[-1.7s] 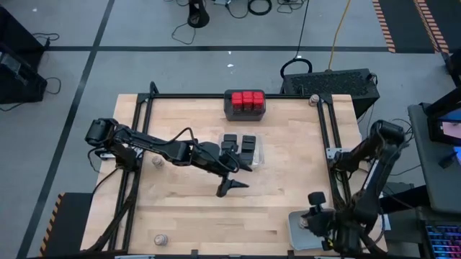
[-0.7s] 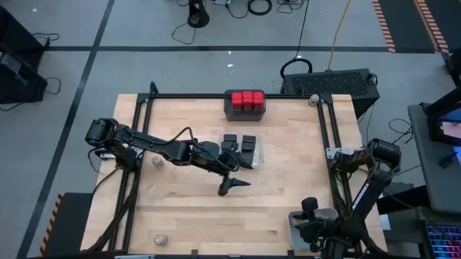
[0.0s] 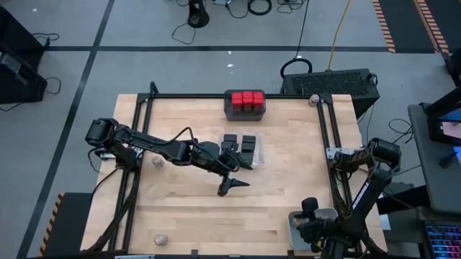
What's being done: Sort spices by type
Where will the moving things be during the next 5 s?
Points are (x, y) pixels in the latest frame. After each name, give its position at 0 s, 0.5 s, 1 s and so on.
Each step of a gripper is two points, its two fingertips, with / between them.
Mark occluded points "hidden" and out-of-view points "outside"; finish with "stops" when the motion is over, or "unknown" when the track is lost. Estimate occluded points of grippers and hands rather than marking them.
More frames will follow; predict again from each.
robot's left gripper: (253, 169)/(250, 184) (252, 170)/(249, 185) (244, 174)/(242, 188) (204, 190)/(207, 203) (184, 221)/(189, 234) (158, 230)/(165, 243) (152, 237)/(157, 250) (149, 236)/(154, 249) (156, 232)/(160, 245) (168, 225)/(172, 238) (164, 228)/(167, 241)
robot's right gripper: (297, 227)/(295, 217) (298, 228)/(295, 217) (300, 223)/(297, 211) (285, 207)/(282, 194) (273, 208)/(269, 196) (266, 205)/(261, 193) (261, 207)/(255, 195) stops

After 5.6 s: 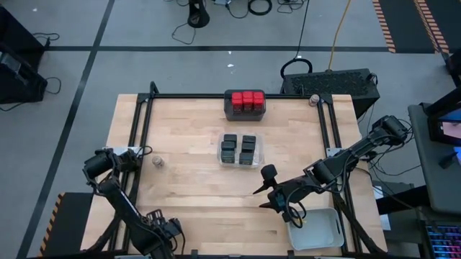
robot's left gripper: (164, 228)/(168, 241) (167, 228)/(170, 238) (195, 211)/(196, 221) (231, 185)/(230, 195) (251, 187)/(249, 196) (249, 187)/(248, 196) (249, 187)/(248, 197) (250, 186)/(248, 197) (238, 176)/(236, 189) (221, 169)/(223, 182) (217, 175)/(219, 187)
robot's right gripper: (259, 205)/(254, 194) (259, 205)/(254, 194) (263, 206)/(257, 195) (267, 196)/(263, 185) (269, 188)/(266, 177) (269, 188)/(267, 177) (269, 188)/(267, 177) (269, 188)/(267, 177) (269, 188)/(267, 177) (257, 197)/(254, 186) (246, 205)/(243, 194)

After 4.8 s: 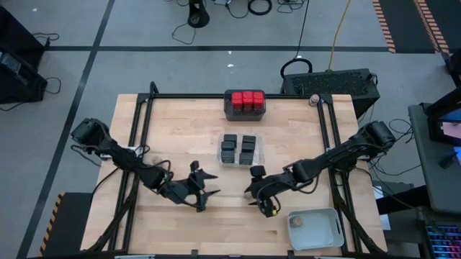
small spice jar with silver lid: (249, 194) (249, 194) (249, 194) (249, 194) (249, 194) (253, 195) (264, 199) (276, 204) (295, 212) (314, 221) (315, 221)
robot's left gripper: (219, 178)/(221, 190) (217, 174)/(220, 187) (218, 175)/(220, 187) (218, 175)/(220, 187) (218, 175)/(220, 187) (218, 175)/(220, 188) (218, 175)/(220, 188) (218, 176)/(220, 188) (219, 173)/(222, 185) (224, 167)/(226, 179) (224, 167)/(227, 179)
robot's right gripper: (249, 203)/(246, 192) (246, 204)/(244, 194) (249, 203)/(247, 193) (247, 198)/(245, 187) (247, 199)/(245, 188) (247, 197)/(246, 190) (249, 198)/(247, 191) (274, 207)/(271, 199) (299, 224)/(297, 215) (315, 227)/(314, 218) (312, 226)/(312, 217)

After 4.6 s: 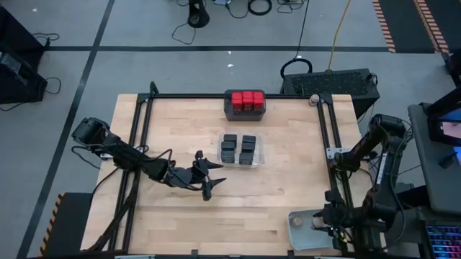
small spice jar with silver lid: (318, 222) (314, 220) (310, 218) (309, 219) stops
robot's right gripper: (315, 227)/(314, 218) (311, 225)/(311, 216) (307, 221)/(308, 213) (305, 222)/(305, 214) (304, 224)/(305, 214) (305, 225)/(306, 215) (312, 200)/(315, 192) (323, 198)/(323, 198) (328, 206)/(328, 206) (327, 198)/(327, 198) (306, 201)/(306, 201)

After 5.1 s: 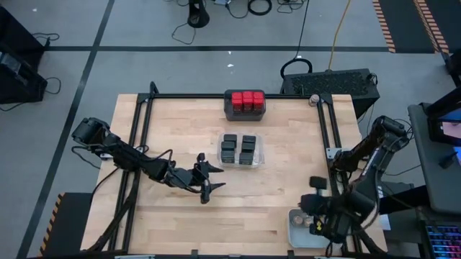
robot's left gripper: (224, 171)/(226, 183) (223, 173)/(224, 185) (189, 155)/(196, 164) (155, 150)/(162, 159) (151, 154)/(157, 163) (154, 155)/(160, 164) (154, 155)/(158, 165) (154, 156)/(158, 166) (154, 158)/(157, 165) (180, 163)/(183, 171) (223, 183)/(223, 192)
robot's right gripper: (300, 204)/(300, 204) (276, 193)/(276, 193) (268, 182)/(268, 182) (266, 187)/(266, 187) (267, 188)/(267, 188) stops

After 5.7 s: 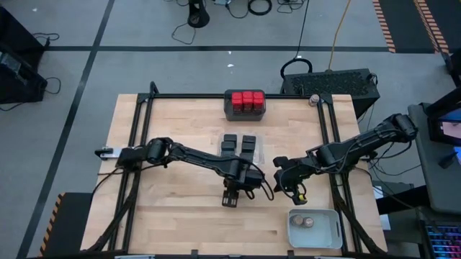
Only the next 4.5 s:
robot's left gripper: (233, 184)/(231, 194) (233, 184)/(231, 194) (239, 183)/(236, 193) (230, 168)/(227, 179) (210, 164)/(213, 175) (206, 162)/(209, 172) stops
robot's right gripper: (275, 192)/(275, 192) (275, 192)/(275, 192) (275, 192)/(275, 192) (272, 189)/(271, 187) (257, 194)/(254, 186) (236, 198)/(231, 187) (231, 196)/(226, 184) stops

